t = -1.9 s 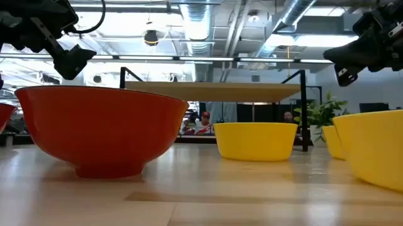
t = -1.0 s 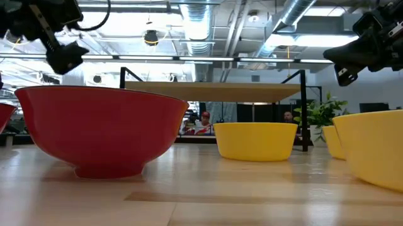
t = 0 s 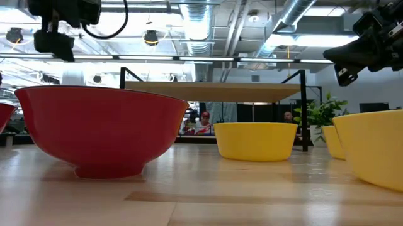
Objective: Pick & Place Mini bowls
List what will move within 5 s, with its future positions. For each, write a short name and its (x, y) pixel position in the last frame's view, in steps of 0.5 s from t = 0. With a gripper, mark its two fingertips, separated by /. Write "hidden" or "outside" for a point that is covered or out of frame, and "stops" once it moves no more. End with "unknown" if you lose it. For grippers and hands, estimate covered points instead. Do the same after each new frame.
robot's left gripper: (72, 63)/(77, 31) (58, 95)/(69, 72) (70, 103)/(79, 73) (66, 102)/(73, 70) (62, 110)/(76, 86) (59, 130)/(74, 115) (60, 141)/(72, 131) (66, 136)/(71, 132) (70, 133)/(70, 133) (86, 97)/(86, 97) (141, 28)/(141, 27)
robot's right gripper: (325, 56)/(325, 56) (325, 56)/(325, 56) (325, 56)/(325, 56) (325, 56)/(325, 56) (325, 56)/(325, 56) (325, 56)/(325, 56) (325, 56)/(325, 56) (325, 56)/(325, 56) (325, 55)/(325, 55) (324, 55)/(324, 55) (324, 44)/(324, 44)

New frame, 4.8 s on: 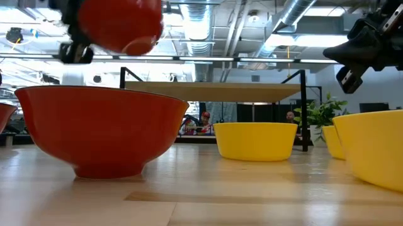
red bowl with floral interior: (120, 20) (166, 10) (212, 1) (212, 4) (211, 6) (211, 10) (209, 11) (208, 12) (208, 14) stops
robot's left gripper: (118, 50)/(119, 49) (166, 25)/(166, 24) (203, 18)/(204, 18) (200, 27)/(200, 27) (199, 22)/(200, 22) (197, 19)/(198, 19) (195, 20)/(195, 20) (194, 20)/(195, 20) (195, 20)/(195, 20) (195, 20)/(195, 19) (195, 18)/(200, 15)
robot's right gripper: (324, 54)/(324, 54) (326, 15)/(326, 15) outside outside outside outside outside (228, 4)/(232, 5) (224, 11)/(228, 13) (224, 13)/(225, 13) (222, 14)/(222, 14)

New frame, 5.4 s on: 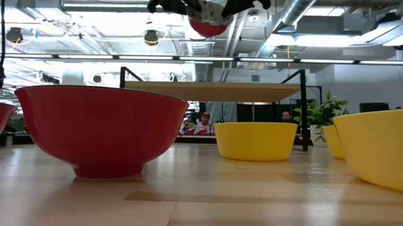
red bowl with floral interior: (208, 17) (225, 45) (244, 51) (249, 63) (249, 71) (250, 72) stops
robot's left gripper: (192, 16)/(199, 12) outside outside outside stops
robot's right gripper: (226, 18)/(226, 18) (237, 42)/(237, 42) (254, 54)/(254, 54) (258, 68)/(258, 68) (259, 74)/(259, 74) (259, 73)/(259, 73) (258, 73)/(258, 73) (256, 73)/(256, 73) (253, 77)/(253, 77) (255, 79)/(255, 79) (254, 79)/(256, 81)

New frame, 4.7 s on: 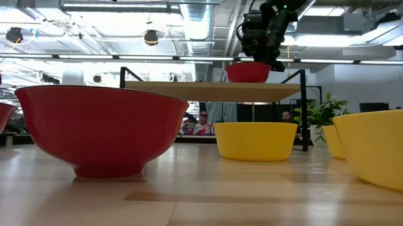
red bowl with floral interior: (0, 124) (0, 124) (0, 124) (0, 124) (0, 124) (0, 124) (0, 124) (0, 124) (0, 124) (1, 111) (3, 80)
robot's left gripper: outside outside outside (120, 11)/outside (72, 32)/(73, 18) outside outside outside outside outside outside
robot's right gripper: (255, 80)/(256, 81) (252, 74)/(255, 76) (257, 41)/(258, 45) (277, 5)/(276, 11) outside outside stops

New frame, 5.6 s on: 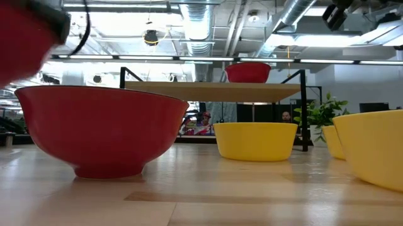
red bowl with floral interior: (5, 43) (132, 0) (194, 0) (204, 4) (206, 6) (207, 6) (208, 6) (209, 6) (209, 6) (212, 12) (224, 27)
robot's left gripper: outside (130, 8)/(130, 8) outside (189, 9)/(190, 8) (191, 11)/(191, 11) (191, 9)/(191, 9) (192, 7)/(192, 7) (193, 6)/(194, 6) (193, 5)/(195, 4) outside outside
robot's right gripper: outside outside outside outside outside outside outside (224, 0)/(224, 0) outside (226, 4)/(226, 4) (234, 21)/(234, 21)

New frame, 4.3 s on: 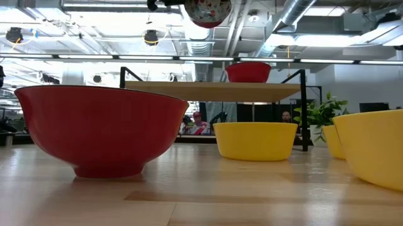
red bowl with floral interior: (208, 6) (219, 21) (230, 36) (245, 45) (247, 58) (246, 65) (247, 66) (247, 67) (248, 68) stops
robot's left gripper: (194, 2)/outside outside outside stops
robot's right gripper: (224, 1)/(224, 1) (229, 10)/(229, 10) (242, 32)/(242, 32) (254, 41)/(254, 41) (252, 60)/(252, 60) (254, 62)/(254, 62) (255, 65)/(255, 65) stops

